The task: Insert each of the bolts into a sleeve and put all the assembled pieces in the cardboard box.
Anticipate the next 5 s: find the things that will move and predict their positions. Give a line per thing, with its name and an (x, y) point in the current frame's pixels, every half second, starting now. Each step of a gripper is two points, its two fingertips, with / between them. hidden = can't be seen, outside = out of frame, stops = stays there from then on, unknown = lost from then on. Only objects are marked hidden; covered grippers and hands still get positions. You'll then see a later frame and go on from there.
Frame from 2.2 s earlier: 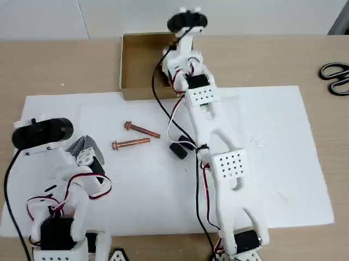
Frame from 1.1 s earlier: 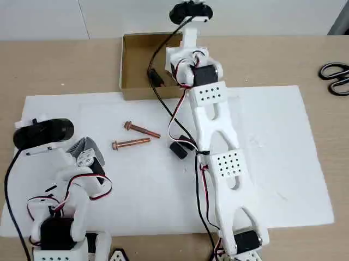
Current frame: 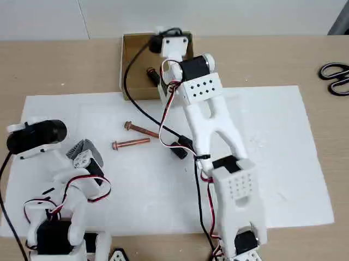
black sleeve: (187, 143) (187, 143) (187, 143) (187, 143) (187, 143) (187, 143) (188, 141) (197, 137) (219, 143) (237, 164) (248, 173)
black sleeve: (178, 151) (178, 151) (178, 151) (178, 151) (177, 151) (177, 152) (175, 156) stops
left gripper: (83, 140)/(87, 139) (84, 142)/(88, 142) (85, 145)/(89, 145) (85, 145)/(89, 145) (85, 145)/(89, 145) (85, 145)/(89, 145) (81, 138)/(85, 138) (79, 132)/(83, 131) (82, 125)/(87, 124) (94, 119)/(99, 120) (112, 121)/(122, 124)
right gripper: (167, 101)/(182, 97) (173, 125)/(186, 119) (178, 144)/(190, 134) (179, 144)/(190, 135) (180, 145)/(189, 137) (182, 146)/(189, 138) (183, 144)/(190, 136) (192, 139)/(200, 132) (214, 145)/(223, 138) (232, 165)/(241, 160) (243, 173)/(253, 169)

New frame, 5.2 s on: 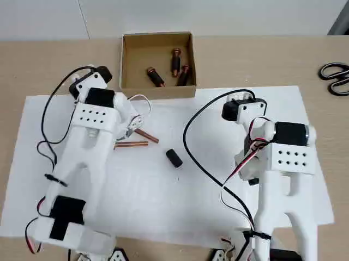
copper bolt: (141, 133) (141, 133) (141, 133) (141, 132) (140, 129) (139, 125) (137, 118) (133, 97) (134, 101) (127, 111) (135, 127)
black sleeve: (252, 177) (254, 177) (252, 184) (252, 184) (252, 184) (252, 184) (252, 184) hidden (219, 150) hidden hidden
left gripper: (120, 122)/(131, 126) (133, 119)/(129, 137) (135, 118)/(130, 133) (136, 122)/(131, 134) (135, 120)/(134, 127) (134, 118)/(136, 120) (131, 112)/(137, 109) (126, 89)/(133, 86) (127, 89)/(133, 86) (119, 94)/(126, 90) (126, 116)/(136, 113)
right gripper: (247, 176)/(257, 173) (248, 176)/(258, 173) (246, 183)/(257, 180) (246, 183)/(257, 180) (246, 183)/(257, 180) (246, 183)/(257, 180) (244, 180)/(255, 178) (232, 166)/(242, 165) (209, 156)/(221, 154) (187, 170)/(197, 165) (176, 169)/(187, 163)

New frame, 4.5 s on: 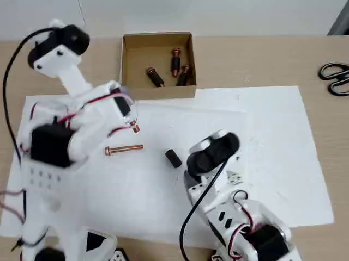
copper bolt: (127, 111) (135, 127) (158, 138) (156, 138) (154, 142) (160, 146) (161, 145) (162, 145) (163, 147) (165, 150) (170, 159)
left gripper: (119, 94)/(126, 90) (126, 116)/(136, 113) (151, 126)/(161, 123) (147, 127)/(158, 125) (145, 132)/(157, 130) (151, 135)/(163, 134) (152, 135)/(164, 133) (153, 134)/(165, 133) (154, 136)/(166, 135) (155, 140)/(167, 139) (161, 150)/(173, 151)
right gripper: (187, 170)/(197, 165) (176, 169)/(187, 163) (160, 177)/(171, 171) (162, 173)/(175, 168) (163, 169)/(176, 165) (163, 172)/(176, 166) (162, 175)/(175, 169) (162, 175)/(175, 170) (163, 174)/(176, 169) (163, 176)/(176, 170) (166, 175)/(178, 169)

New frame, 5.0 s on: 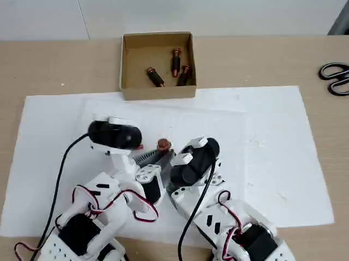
copper bolt: (170, 159) (171, 169) (173, 170) (174, 171) (175, 173) (175, 175) (182, 171) hidden (202, 133) (188, 96) (171, 58)
black sleeve: hidden hidden hidden hidden hidden hidden (183, 169) hidden (201, 131) (188, 95) (171, 58)
left gripper: (161, 150)/(173, 151) (161, 161)/(173, 163) (162, 162)/(175, 167) (162, 163)/(177, 171) (155, 160)/(172, 171) (151, 157)/(170, 170) (131, 135)/(148, 137) (88, 107)/(98, 107) (79, 104)/(87, 104) (80, 106)/(88, 107) (81, 108)/(88, 108)
right gripper: (166, 175)/(178, 169) (166, 177)/(178, 171) (166, 177)/(178, 171) (167, 177)/(179, 171) (167, 177)/(179, 171) (168, 176)/(180, 170) (171, 169)/(184, 164) (188, 158)/(201, 154) (192, 137)/(204, 133) (180, 96)/(192, 92) (166, 61)/(177, 57)

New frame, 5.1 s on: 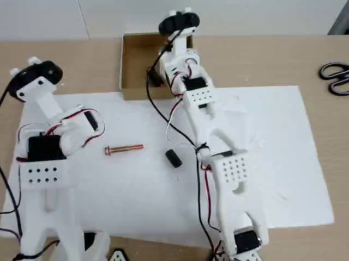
copper bolt: (169, 58) (164, 63) hidden hidden (164, 64) hidden (164, 64) stops
black sleeve: (169, 58) hidden hidden hidden (163, 68) hidden (163, 68) stops
left gripper: (81, 108)/(88, 108) (81, 108)/(88, 108) (81, 108)/(88, 108) (81, 108)/(88, 108) (82, 113)/(89, 114) (83, 127)/(91, 128) (96, 134)/(104, 137) (103, 134)/(111, 137) (107, 135)/(114, 138) (107, 133)/(115, 137) (106, 129)/(114, 132)
right gripper: (164, 61)/(174, 58) (158, 65)/(170, 62) (156, 62)/(172, 58) (160, 58)/(176, 54) (165, 77)/(180, 74) (162, 129)/(177, 123) (169, 157)/(184, 150) (166, 160)/(180, 151) (165, 161)/(177, 153) stops

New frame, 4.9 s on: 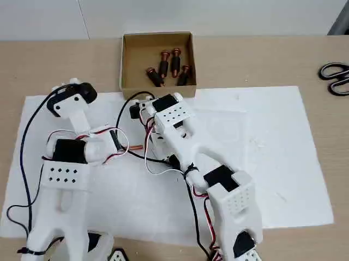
black sleeve: (172, 160) (173, 157) (206, 135) (222, 151) (238, 167) (248, 177) (248, 177) (248, 177) (248, 177) (248, 177) (244, 177)
left gripper: (107, 130)/(115, 134) (104, 121)/(112, 123) (101, 116)/(109, 118) (103, 121)/(108, 128) (104, 127)/(108, 138) (107, 132)/(109, 146) (112, 136)/(113, 151) (116, 141)/(117, 157) (115, 145)/(115, 159) (113, 146)/(111, 157) (112, 138)/(108, 145)
right gripper: (166, 161)/(175, 155) (167, 157)/(176, 151) (200, 135)/(209, 130) (216, 150)/(226, 148) (233, 165)/(243, 165) (243, 173)/(253, 175) (243, 173)/(253, 175) (243, 173)/(253, 175) (243, 173)/(253, 175) (243, 173)/(253, 175) (239, 173)/(249, 175)

